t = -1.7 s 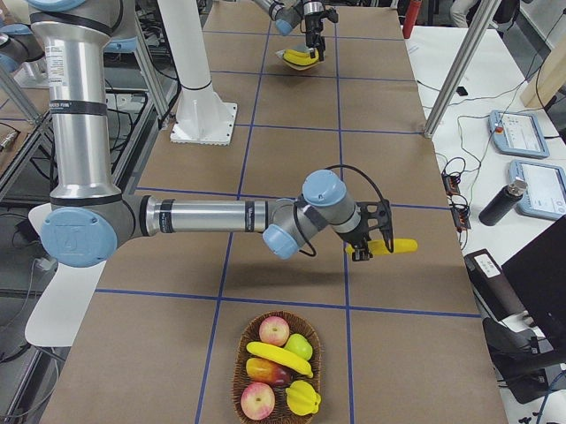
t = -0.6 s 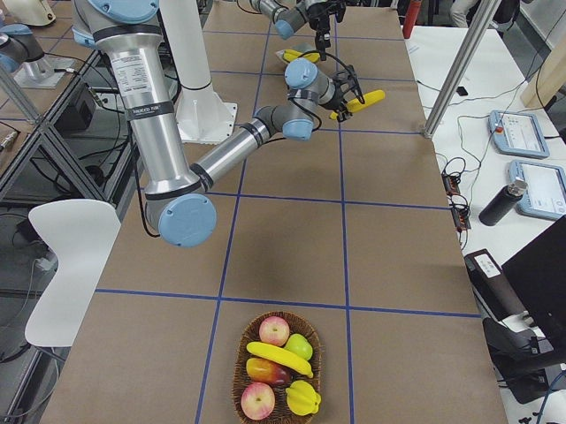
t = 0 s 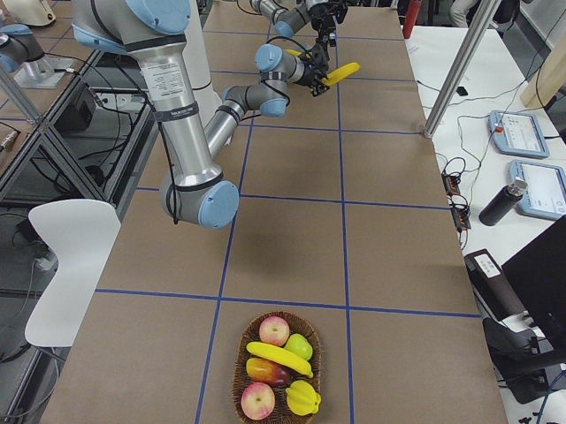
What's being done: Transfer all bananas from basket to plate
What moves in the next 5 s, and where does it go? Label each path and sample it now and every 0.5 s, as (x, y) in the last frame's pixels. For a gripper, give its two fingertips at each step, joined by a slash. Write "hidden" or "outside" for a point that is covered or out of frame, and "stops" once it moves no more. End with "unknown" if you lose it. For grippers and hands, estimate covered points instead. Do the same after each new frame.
yellow banana: (339, 74) (331, 68) (325, 62) (324, 58) (321, 55) (317, 53) (313, 51) (311, 52) (309, 54) (306, 54) (303, 54)
robot's left gripper: (326, 63)/(332, 49) (330, 62)/(337, 48) (332, 65)/(339, 51) (332, 66)/(338, 54) (332, 65)/(335, 58) (332, 65)/(335, 58) (322, 68)/(324, 64) (316, 64)/(318, 62) (317, 62)/(318, 62) (315, 59)/(317, 61) (311, 59)/(312, 62)
robot's right gripper: (326, 81)/(329, 90) (315, 73)/(318, 82) (311, 69)/(314, 78) (310, 65)/(313, 73) (309, 58)/(313, 70) (308, 51)/(315, 71) (328, 72)/(333, 93) (356, 117)/(359, 138) (362, 172)/(368, 194) (362, 185)/(368, 208) (362, 186)/(368, 209)

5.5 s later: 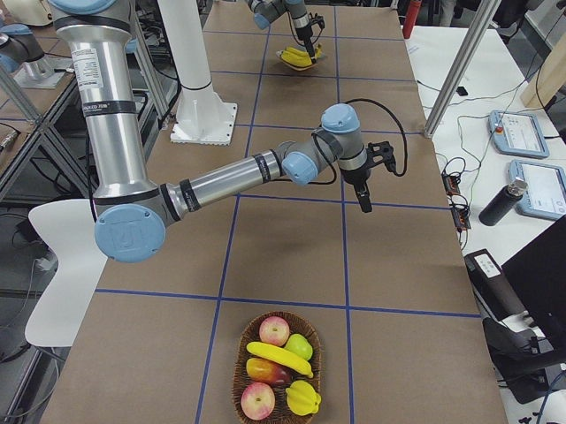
yellow banana: (280, 357) (280, 357) (280, 357) (280, 357) (280, 357) (280, 357) (280, 357) (280, 356) (289, 350) (317, 334) (344, 318)
robot's right gripper: (362, 188)/(368, 211) (358, 209)/(366, 233) (342, 258)/(352, 287) (321, 309)/(324, 344) (301, 335)/(293, 368) (295, 348)/(286, 377) (294, 348)/(287, 372) (293, 348)/(287, 368) (295, 349)/(292, 362) (305, 348)/(302, 362) (347, 328)/(344, 343)

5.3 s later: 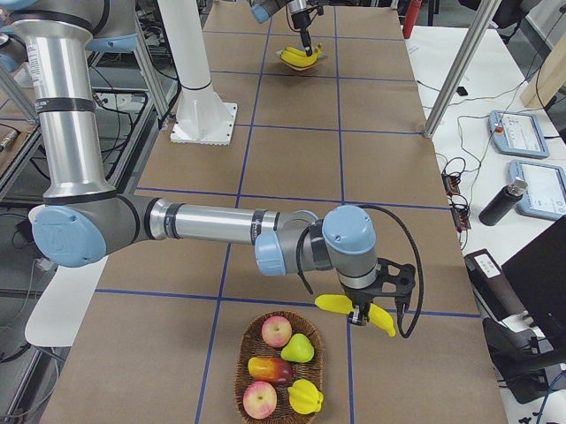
yellow banana: (358, 310) (359, 238) (360, 165) (350, 114) (329, 89) (309, 68) (304, 66) (298, 65) hidden hidden hidden
robot's left gripper: (309, 57)/(308, 59) (310, 64)/(308, 64) (308, 68)/(305, 66) (292, 70)/(285, 62) (283, 73)/(275, 64) (283, 73)/(275, 64) (283, 73)/(275, 64) (282, 73)/(276, 67) (281, 74)/(277, 70) (281, 75)/(278, 72) (289, 76)/(287, 75)
robot's right gripper: (368, 304)/(365, 318) (383, 220)/(378, 231) (379, 148)/(373, 158) (356, 108)/(353, 118) (332, 76)/(330, 86) (317, 63)/(315, 74) (311, 58)/(309, 68) (305, 61)/(303, 71) (302, 60)/(300, 72) (317, 51)/(312, 77) (339, 83)/(332, 108)

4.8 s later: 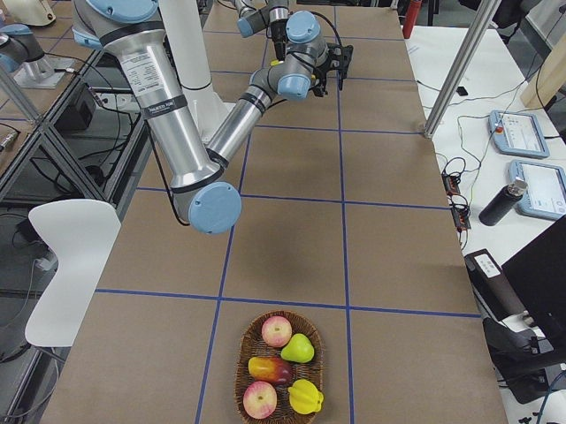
robot's left gripper: (285, 77)/(283, 75) (294, 73)/(292, 73) (297, 66)/(293, 67) (293, 59)/(289, 61) (288, 59)/(284, 61) (290, 56)/(280, 62) (294, 52)/(283, 58) (313, 30)/(304, 37) (323, 3)/(314, 12) outside outside
robot's right gripper: (332, 69)/(326, 94) (349, 120)/(342, 143) (357, 176)/(354, 200) (363, 207)/(363, 232) (364, 211)/(364, 236) (365, 211)/(365, 236) (364, 216)/(365, 241) (354, 236)/(356, 263) (332, 267)/(336, 296) (313, 283)/(315, 315) (312, 285)/(312, 318)

